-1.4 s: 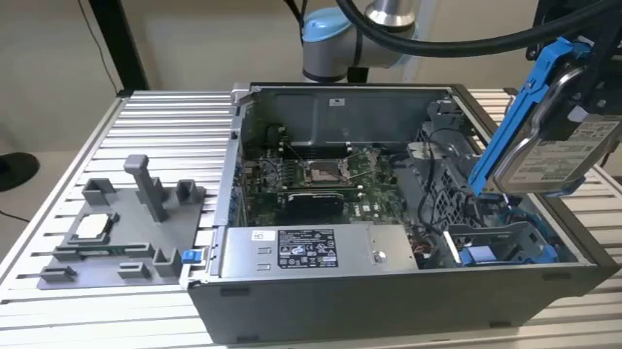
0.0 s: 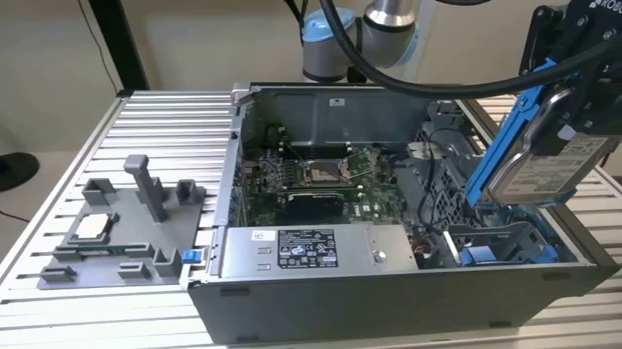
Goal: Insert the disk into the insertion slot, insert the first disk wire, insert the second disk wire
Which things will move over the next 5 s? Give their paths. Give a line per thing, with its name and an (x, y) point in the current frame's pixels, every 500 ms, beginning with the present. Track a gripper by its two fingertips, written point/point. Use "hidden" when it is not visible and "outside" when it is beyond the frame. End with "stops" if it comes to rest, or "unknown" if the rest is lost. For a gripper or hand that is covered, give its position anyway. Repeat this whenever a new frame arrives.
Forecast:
hard disk in blue caddy: (554, 138) (550, 145) (546, 151) (542, 158) (538, 166) (534, 174) (530, 180) (527, 185) (523, 190) (520, 196) (517, 200)
gripper: (535, 143)/(535, 143) (534, 148)/(534, 148) (532, 155)/(532, 155) (529, 162)/(529, 162) (526, 170)/(526, 170) (523, 177)/(523, 177) (519, 184)/(519, 184) (515, 190)/(515, 190) (511, 196)/(511, 196) (507, 202)/(507, 202) (503, 207)/(503, 207)

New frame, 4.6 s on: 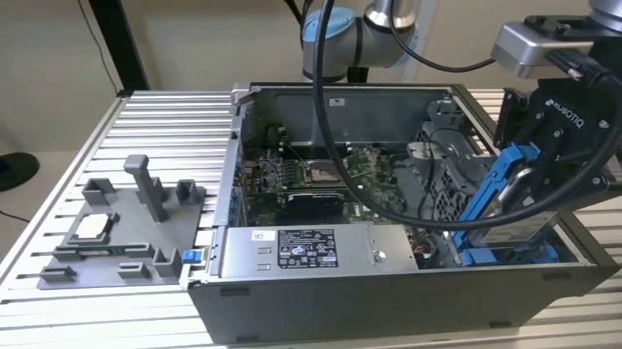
hard disk in blue caddy: (519, 197) (517, 201) (514, 205) (506, 218) (498, 232) (494, 240) stops
gripper: (506, 203)/(506, 203) (503, 208)/(503, 208) (502, 209)/(502, 209) (502, 210)/(502, 210) (489, 174)/(531, 235) (489, 174)/(531, 235) (489, 174)/(531, 235) (488, 173)/(530, 233) (487, 170)/(528, 230) (485, 166)/(524, 225) (485, 162)/(521, 221)

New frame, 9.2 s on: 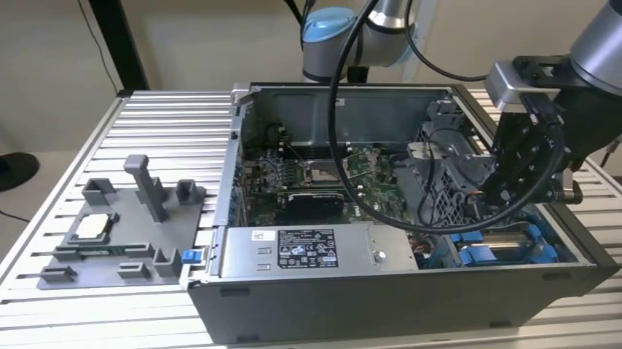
gripper: (487, 162)/(511, 220) (487, 162)/(511, 220) (488, 162)/(511, 219) (488, 161)/(512, 219) (488, 161)/(512, 219) (488, 161)/(512, 219) (489, 160)/(513, 218) (489, 160)/(513, 218) (489, 160)/(513, 218) (494, 193)/(494, 193) (495, 194)/(495, 194)

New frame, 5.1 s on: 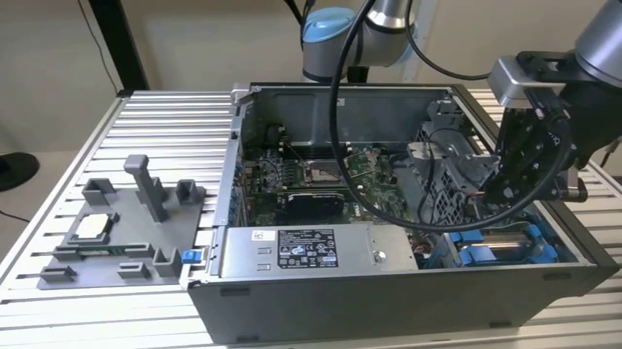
multicolored disk power cable: (476, 198) (478, 198) (481, 199) (483, 199) (484, 201) (484, 203) (485, 205) (486, 206) stops
gripper: (496, 195)/(496, 195) (499, 198)/(499, 198) (504, 201)/(504, 201) (508, 203)/(508, 203) (508, 206)/(508, 206) (507, 210)/(507, 210) (508, 213)/(508, 213) (510, 216)/(510, 216) (512, 218)/(512, 218) stops

